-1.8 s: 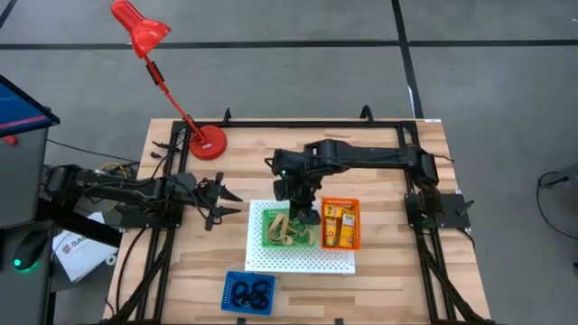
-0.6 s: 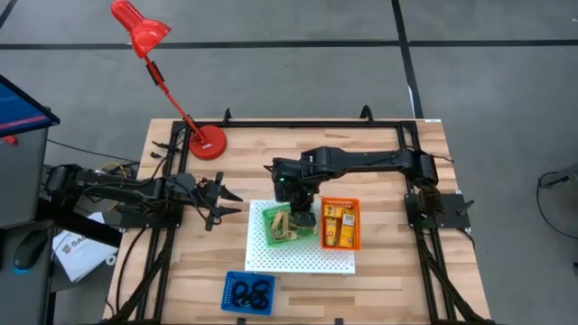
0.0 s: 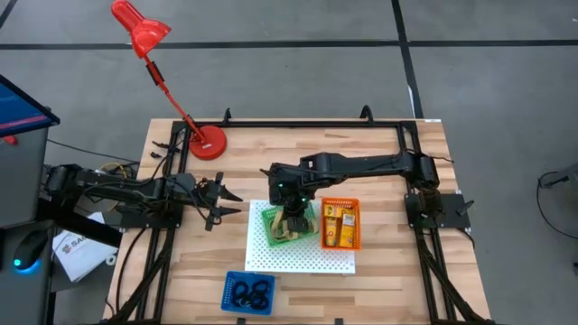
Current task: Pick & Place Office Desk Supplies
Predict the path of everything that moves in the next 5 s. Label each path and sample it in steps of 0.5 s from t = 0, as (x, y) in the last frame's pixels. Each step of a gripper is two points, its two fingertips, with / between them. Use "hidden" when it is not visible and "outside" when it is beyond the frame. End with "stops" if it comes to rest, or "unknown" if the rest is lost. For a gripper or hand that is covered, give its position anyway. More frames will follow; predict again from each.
green basket with rubber bands: (290, 225) (290, 224) (290, 219) (290, 215) stops
robot's left gripper: (243, 202)/(241, 211) (243, 202)/(241, 211) (243, 202)/(241, 211) (243, 203)/(241, 212) (243, 203)/(241, 212) (243, 204)/(241, 213) (243, 206)/(241, 215) (243, 206)/(241, 215) (243, 206)/(241, 215) (230, 235)/(226, 243) (208, 276)/(200, 286)
robot's right gripper: (283, 219)/(283, 219) (273, 222)/(273, 222) (273, 223)/(273, 223) (269, 214)/(269, 214) (269, 209)/(269, 209) (287, 210)/(287, 210) (301, 221)/(301, 221) (298, 228)/(298, 228) (295, 226)/(295, 226) (298, 201)/(300, 192) (297, 213)/(301, 194)

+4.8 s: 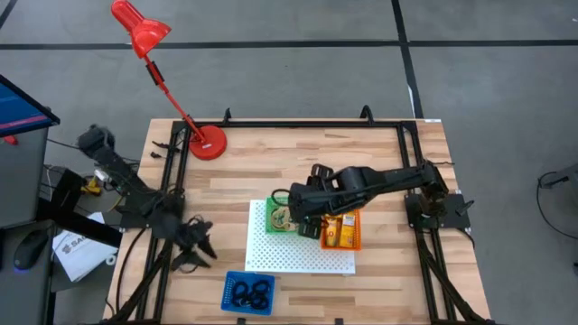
blue basket with black cables: (247, 292) (247, 292) (247, 292) (247, 292) (246, 292) (237, 294) (230, 292) (243, 284) (256, 276) (264, 266) (268, 255)
robot's left gripper: (217, 259)/(211, 267) (220, 258)/(216, 270) (220, 274)/(216, 289) (217, 272)/(223, 281) (224, 289)/(232, 295) (224, 290)/(224, 290) (206, 273)/(206, 273) (216, 257)/(216, 257) (232, 253)/(232, 253) (241, 261)/(241, 261) (244, 248)/(244, 248)
robot's right gripper: (300, 209)/(304, 192) (294, 218)/(299, 200) (304, 240)/(308, 220) (309, 252)/(314, 232) (314, 260)/(318, 239) (319, 277)/(322, 255) (318, 279)/(322, 257) (320, 281)/(324, 258) (328, 271)/(331, 250) stops

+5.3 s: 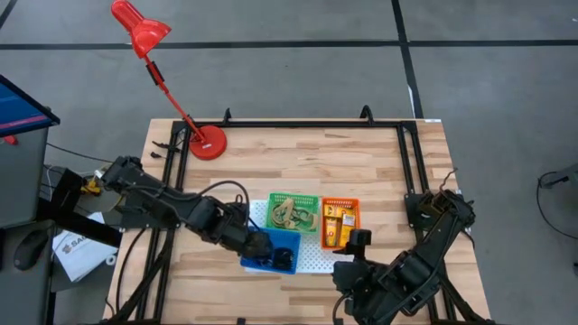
robot's left gripper: (245, 243)/(248, 244) (238, 262)/(245, 266) (235, 255)/(240, 258) (242, 261)/(243, 261) (246, 256)/(247, 257) (246, 255)/(253, 260) (255, 300)/(255, 300) (281, 294)/(281, 294) (290, 323)/(290, 323) (293, 308)/(293, 308) (294, 299)/(294, 299)
robot's right gripper: (332, 273)/(334, 252) (334, 277)/(336, 256) (336, 280)/(338, 259) (338, 283)/(340, 262) (338, 283)/(340, 262) (339, 285)/(341, 263) (340, 286)/(342, 265) (344, 293)/(346, 271) stops

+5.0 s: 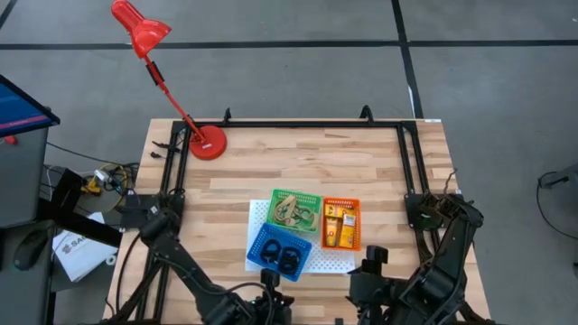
robot's left gripper: (294, 299)/(294, 299) (295, 288)/(295, 288) (301, 273)/(301, 273) (296, 287)/(296, 287) (240, 233)/(240, 233) (282, 172)/(282, 172) (286, 173)/(286, 173) (285, 182)/(285, 182) (285, 192)/(285, 192) (254, 153)/(254, 153) (233, 207)/(233, 207)
robot's right gripper: (346, 296)/(348, 274) (346, 296)/(348, 274) (347, 297)/(349, 275) (348, 299)/(350, 277) (349, 305)/(351, 282) (339, 304)/(343, 280) (342, 308)/(344, 285) (341, 311)/(342, 287) (340, 311)/(342, 287) (340, 310)/(341, 286) (334, 309)/(336, 285)

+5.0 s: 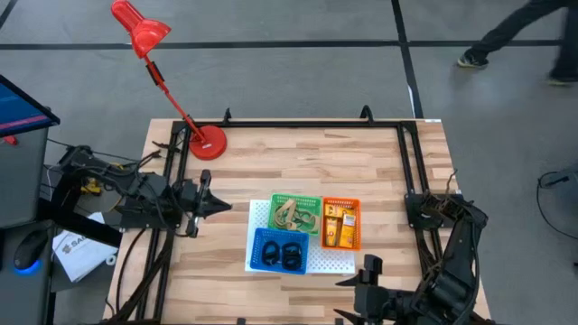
robot's left gripper: (233, 207)/(233, 207) (219, 216)/(218, 216) (221, 209)/(221, 209) (227, 203)/(227, 203) (231, 206)/(231, 206) (232, 207)/(232, 207) (224, 196)/(224, 196) (221, 187)/(221, 187) (223, 189)/(223, 189) (221, 220)/(221, 220) (221, 216)/(221, 216)
robot's right gripper: (334, 309)/(336, 285) (324, 312)/(326, 287) (330, 278)/(336, 256) (290, 281)/(290, 260) (259, 257)/(253, 235) (270, 238)/(265, 215) (290, 248)/(284, 222) (288, 253)/(283, 229) (300, 245)/(296, 220) (312, 250)/(307, 226) (323, 235)/(319, 214)

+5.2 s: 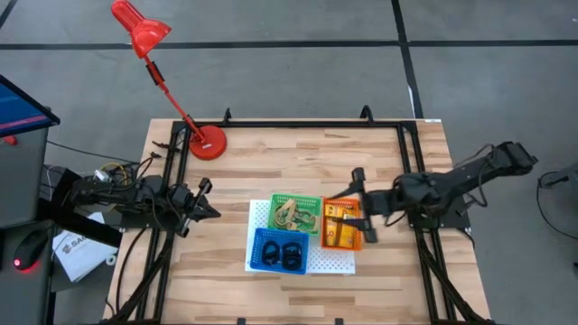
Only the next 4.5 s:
robot's right gripper: (331, 222)/(327, 202) (361, 208)/(357, 190) (373, 207)/(369, 190) (366, 210)/(363, 194) (365, 205)/(362, 191) stops

